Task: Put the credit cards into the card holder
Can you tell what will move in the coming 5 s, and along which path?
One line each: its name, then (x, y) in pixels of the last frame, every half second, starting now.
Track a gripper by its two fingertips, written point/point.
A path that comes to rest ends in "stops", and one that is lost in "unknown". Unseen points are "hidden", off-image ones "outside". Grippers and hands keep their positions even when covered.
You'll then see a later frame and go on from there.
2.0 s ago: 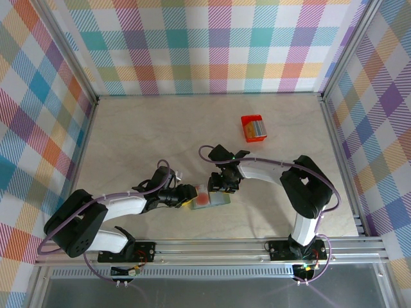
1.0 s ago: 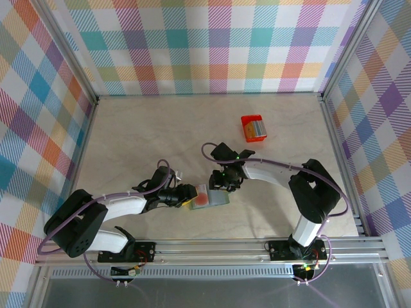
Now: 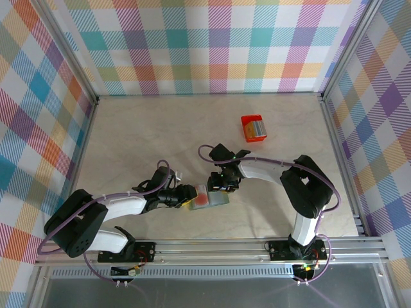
robot's left gripper: (191, 199)/(197, 195) (191, 199)/(197, 195) (192, 198)/(198, 195) (191, 198)/(197, 195) (189, 198)/(195, 194) (182, 201)/(187, 197) (178, 203)/(184, 200) (176, 203)/(182, 200) (185, 187)/(193, 180) (189, 173)/(196, 167) (188, 171)/(196, 166)
robot's right gripper: (213, 191)/(222, 190) (208, 192)/(216, 192) (208, 192)/(213, 193) (205, 191)/(210, 192) (204, 191)/(209, 192) (196, 193)/(201, 194) (188, 191)/(193, 192) (181, 164)/(190, 163) (249, 137)/(261, 139) (248, 132)/(261, 129) (249, 129)/(263, 124)

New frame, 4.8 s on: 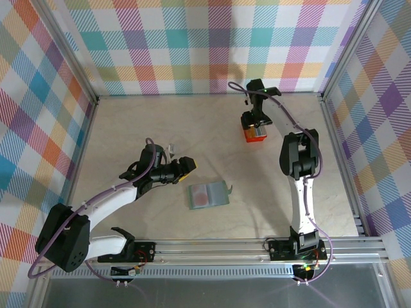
gold credit card: (250, 130) (251, 130) (254, 129) (256, 128) (260, 120) (263, 112) (260, 110) (244, 115) (230, 119) (223, 121) (218, 125)
red tray of cards: (254, 128) (254, 128) (256, 128) (259, 127) (260, 127) stops
robot's left gripper: (188, 171)/(196, 166) (188, 171)/(196, 166) (187, 171)/(195, 166) (187, 173)/(195, 167) (187, 174)/(194, 169) (185, 174)/(193, 169) (182, 169)/(189, 163) (187, 153)/(191, 146) (206, 136)/(208, 131) (213, 132)/(214, 128) (213, 131)/(213, 131)
robot's right gripper: (249, 128)/(263, 124) (251, 132)/(265, 126) (256, 128)/(265, 123) (259, 125)/(261, 124) (259, 122)/(259, 122) (259, 118)/(259, 118) (268, 104)/(268, 104) (250, 113)/(250, 113) (236, 117)/(236, 117) (227, 121)/(227, 121) (226, 124)/(228, 128)

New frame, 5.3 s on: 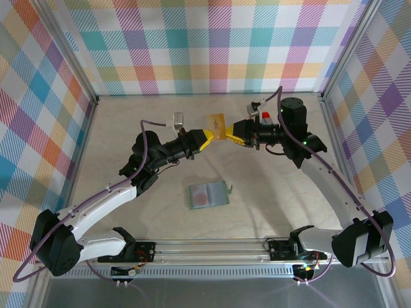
gold credit card: (216, 127) (218, 133) (219, 148) (229, 155) (233, 161) (235, 174) (223, 181) (215, 185) (215, 188) stops
robot's left gripper: (213, 134)/(213, 134) (215, 139)/(215, 138) (189, 147)/(195, 136) (179, 161)/(189, 150) (177, 173)/(188, 162) (174, 189)/(185, 178) (175, 189)/(184, 179) (180, 193)/(189, 184) (180, 193)/(190, 184) (186, 195)/(196, 186) (190, 195)/(201, 187)
robot's right gripper: (226, 132)/(227, 134) (225, 138)/(225, 138) (226, 154)/(226, 154) (233, 164)/(233, 164) (240, 167)/(240, 167) (240, 181)/(240, 181) (229, 188)/(229, 188) (221, 191)/(221, 191) (220, 188)/(220, 188) (221, 195)/(221, 195) (221, 195)/(221, 195)

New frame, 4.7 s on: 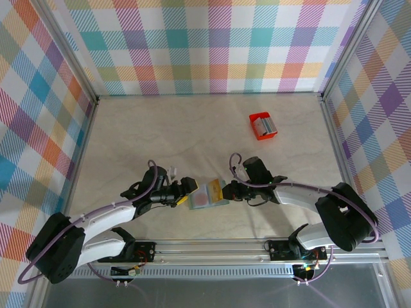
gold credit card: (215, 191) (214, 191) (214, 191) (212, 191) (210, 193) (208, 194) (205, 195) (202, 195) stops
robot's right gripper: (222, 195)/(222, 195) (221, 196)/(221, 196) (219, 197)/(219, 197) (218, 197)/(218, 197) (217, 199)/(217, 199) (215, 200)/(215, 200) (213, 201)/(213, 201) (208, 201)/(208, 201) (206, 202)/(206, 202) (203, 202)/(207, 202) (225, 185)/(232, 186)

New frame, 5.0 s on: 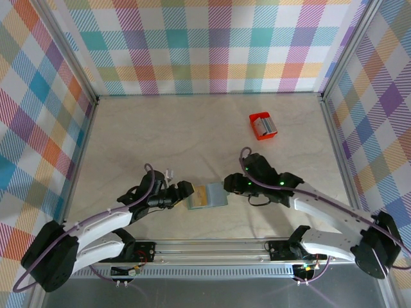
robot's left gripper: (183, 196)/(194, 190) (178, 198)/(190, 192) (178, 199)/(190, 193) (178, 199)/(190, 193) (180, 196)/(192, 190) (180, 197)/(194, 191) (184, 195)/(198, 191) (184, 196)/(199, 192) stops
robot's right gripper: (226, 185)/(233, 186) (232, 187)/(238, 186) (230, 187)/(235, 187) (229, 187)/(232, 187) (233, 188)/(233, 188) (233, 191)/(233, 191) (231, 190)/(231, 190) stops

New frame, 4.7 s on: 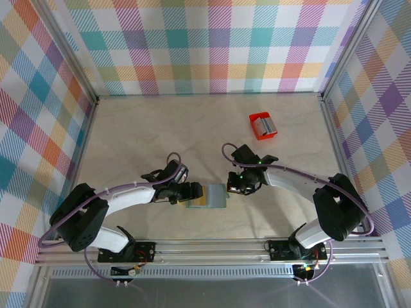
green card holder: (207, 196) (208, 196) (209, 196) (209, 196) (216, 194) (219, 193) stops
gold credit card: (199, 196) (200, 195) (201, 195) (202, 195) (209, 192) hidden hidden hidden hidden hidden hidden
robot's left gripper: (186, 197)/(201, 194) (187, 197)/(202, 194) (189, 197)/(203, 194) (190, 197)/(205, 194) (201, 191)/(214, 187) (210, 187)/(221, 183) (221, 190)/(233, 186) (225, 192)/(237, 189) (226, 192)/(238, 189) (221, 185)/(233, 182) (205, 182)/(210, 180)
robot's right gripper: (230, 191)/(230, 191) (230, 191)/(230, 191) (230, 191)/(230, 191) (229, 191)/(229, 191) (223, 188)/(223, 188) (220, 188)/(220, 188) (233, 186)/(233, 186) (239, 189)/(239, 189) stops

